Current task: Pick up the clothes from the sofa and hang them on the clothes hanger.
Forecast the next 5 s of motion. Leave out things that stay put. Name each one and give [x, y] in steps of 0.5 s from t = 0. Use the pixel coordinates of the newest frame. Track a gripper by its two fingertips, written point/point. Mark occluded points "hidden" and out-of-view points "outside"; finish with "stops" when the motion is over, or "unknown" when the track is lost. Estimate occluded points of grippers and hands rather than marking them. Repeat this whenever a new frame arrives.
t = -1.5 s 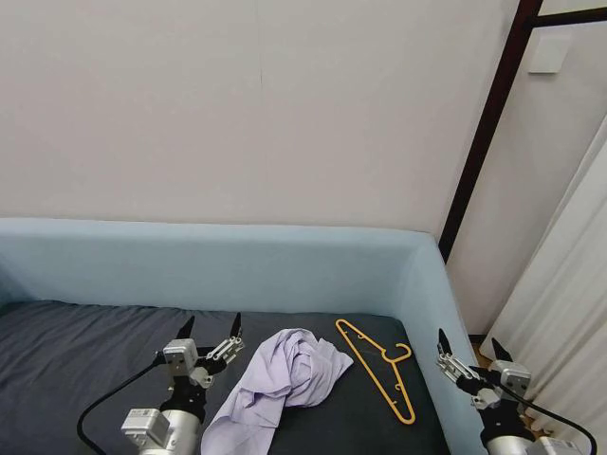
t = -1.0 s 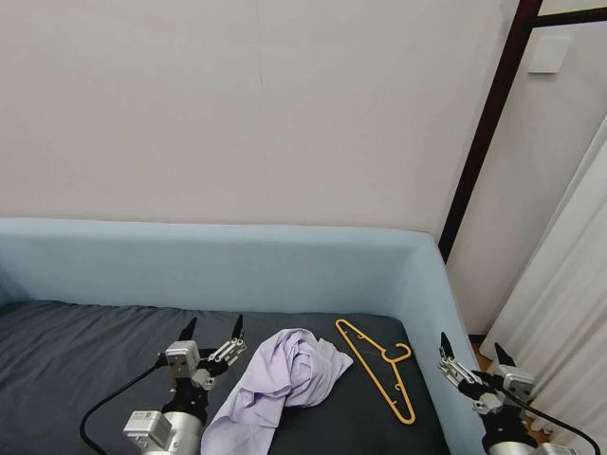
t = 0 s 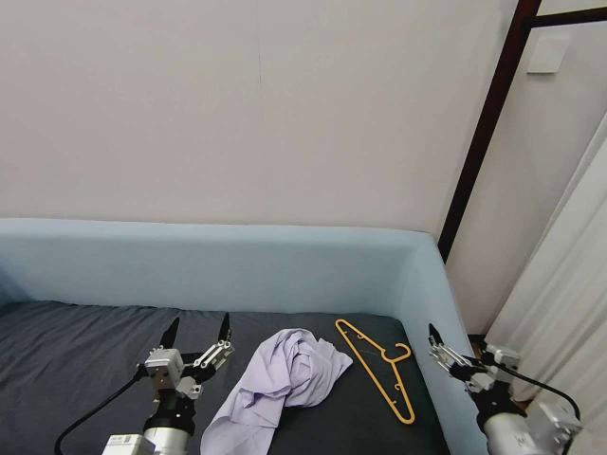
lavender shirt: [275, 389] [275, 389] [275, 389] [274, 389] [273, 389] [276, 383] [319, 361] [389, 314] [413, 281] [361, 374] [348, 385]
robot's left gripper: [178, 321]/[223, 316] [134, 341]/[183, 332] [94, 357]/[146, 344] [90, 358]/[143, 344] [95, 357]/[148, 344] [96, 355]/[149, 341] [99, 347]/[152, 333] [101, 345]/[154, 331] [102, 343]/[155, 330] [106, 348]/[158, 335] [100, 352]/[151, 338]
robot's right gripper: [473, 338]/[432, 326] [375, 346]/[350, 330] [337, 355]/[313, 340] [328, 369]/[308, 361] [329, 372]/[323, 370] [334, 335]/[334, 335] [363, 249]/[362, 249] [417, 167]/[417, 167] [464, 105]/[464, 105] [344, 304]/[344, 304] [301, 366]/[300, 366]

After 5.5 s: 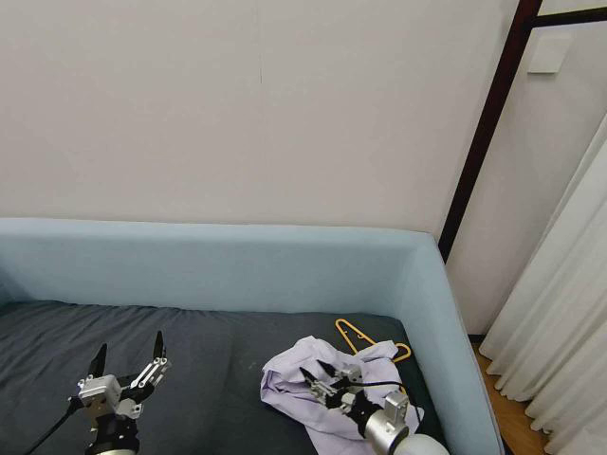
lavender shirt: [338, 394] [338, 394] [338, 394] [338, 394] [341, 388] [348, 373] [358, 310] [344, 268] [319, 366] [316, 394] [317, 394]
robot's left gripper: [107, 347]/[157, 334] [109, 346]/[158, 334] [101, 345]/[151, 333] [102, 347]/[151, 333] [105, 346]/[154, 332] [112, 342]/[160, 328] [104, 340]/[153, 326] [96, 343]/[146, 328] [98, 344]/[149, 330] [107, 343]/[155, 329] [112, 340]/[159, 326]
robot's right gripper: [325, 361]/[308, 368] [375, 374]/[345, 380] [370, 376]/[348, 380] [360, 377]/[354, 379] [361, 366]/[360, 366] [360, 301]/[360, 301] [384, 192]/[384, 192] [378, 113]/[378, 113] [345, 332]/[345, 332] [360, 376]/[355, 381] [376, 357]/[351, 361]

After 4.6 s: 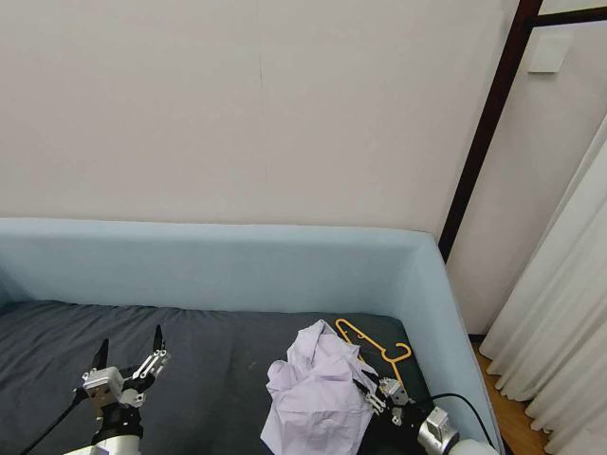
lavender shirt: [317, 394] [317, 394] [317, 394] [317, 394] [318, 394] [316, 345] [315, 295] [313, 246] [301, 322] [289, 399] [292, 399]
robot's left gripper: [108, 342]/[155, 328] [112, 340]/[159, 327] [102, 343]/[150, 329] [106, 343]/[153, 329] [106, 343]/[153, 329] [105, 341]/[152, 326] [96, 337]/[143, 321] [69, 342]/[119, 323] [84, 343]/[133, 325] [100, 340]/[147, 324] [96, 341]/[143, 324]
robot's right gripper: [364, 372]/[356, 379] [375, 365]/[347, 367] [378, 375]/[348, 375] [367, 379]/[352, 380] [362, 381]/[362, 381] [345, 332]/[345, 332] [320, 224]/[320, 224] [279, 83]/[279, 83] [298, 218]/[298, 218] [325, 360]/[325, 360] [374, 354]/[365, 359]

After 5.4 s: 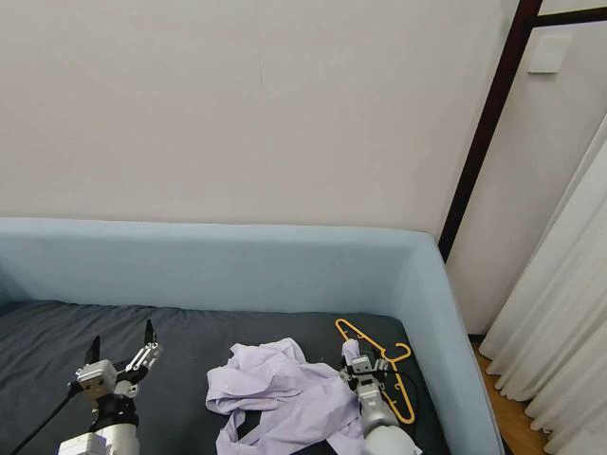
lavender shirt: [293, 399] [295, 399] [294, 399] [293, 398] [292, 392] [268, 330] [247, 305] [242, 306] [246, 306] [248, 308] [214, 268]
robot's left gripper: [100, 339]/[147, 323] [97, 343]/[144, 326] [95, 344]/[142, 328] [95, 345]/[142, 328] [97, 344]/[145, 328] [97, 347]/[144, 330] [134, 338]/[173, 325] [175, 327]/[206, 325] [198, 327]/[212, 327] [193, 323]/[193, 323] [112, 195]/[113, 195]
robot's right gripper: [372, 351]/[348, 357] [368, 337]/[339, 344] [370, 345]/[343, 351] [365, 353]/[352, 354] [357, 343]/[357, 343] [302, 233]/[302, 233] [220, 169]/[220, 169] [222, 178]/[222, 178] [223, 180]/[223, 180] [239, 185]/[239, 185] [268, 128]/[268, 128]

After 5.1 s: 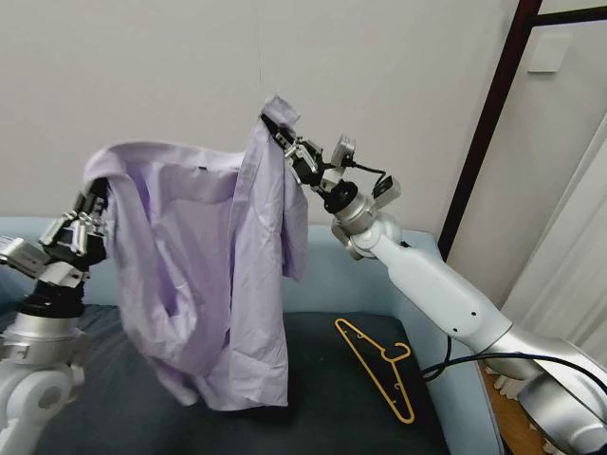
lavender shirt: [205, 258] [224, 361] [224, 378] [209, 378] [208, 375] [205, 373] [203, 373] [203, 372] [204, 369] [220, 337] [237, 311]
robot's left gripper: [97, 179]/[98, 179] [177, 305]/[178, 305] [175, 305]/[175, 305] [164, 288]/[164, 288] [161, 279]/[161, 279] [157, 276]/[157, 276] [152, 275]/[153, 275] [151, 275]/[152, 275] [151, 274]/[151, 274] [132, 243]/[133, 243] [123, 191]/[124, 191]
robot's right gripper: [268, 117]/[268, 117] [265, 300]/[265, 300] [314, 324]/[302, 329] [353, 320]/[325, 319] [299, 368]/[273, 355] [256, 413]/[230, 398] [241, 406]/[222, 394] [226, 400]/[220, 397] [240, 378]/[240, 378] [318, 270]/[318, 271] [337, 213]/[337, 214]

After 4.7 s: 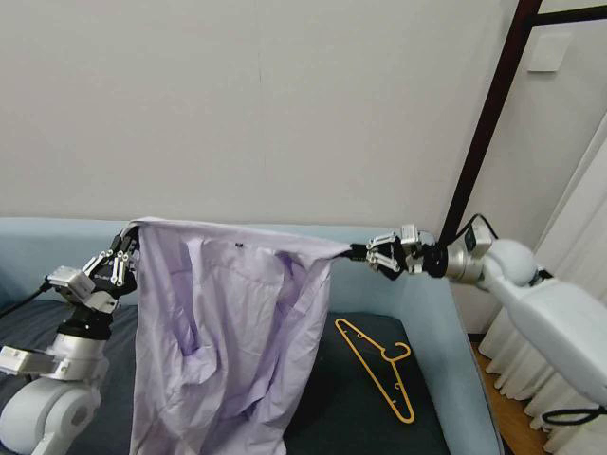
lavender shirt: [226, 332] [245, 297] [240, 323] [249, 357] [251, 367] [249, 367] [248, 366] stops
orange clothes hanger: [379, 368] [379, 368] [379, 368] [379, 368] [379, 368] [379, 368] [379, 368] [381, 368] [384, 345] [377, 323] [334, 333]
robot's left gripper: [131, 227]/[131, 227] [117, 164]/[117, 164] [139, 212]/[139, 212] [194, 299]/[195, 299] [202, 299]/[202, 299] [197, 295]/[197, 295] [194, 292]/[195, 292] [193, 291]/[193, 291] [190, 290]/[190, 290] [193, 290]/[193, 290] [187, 287]/[187, 287]
robot's right gripper: [338, 255]/[338, 255] [322, 187]/[322, 187] [307, 235]/[307, 235] [316, 314]/[316, 314] [366, 343]/[354, 348] [408, 370]/[381, 377] [408, 365]/[386, 368] [408, 371]/[398, 372] [404, 375]/[401, 376] [406, 311]/[404, 312] [368, 338]/[366, 340]

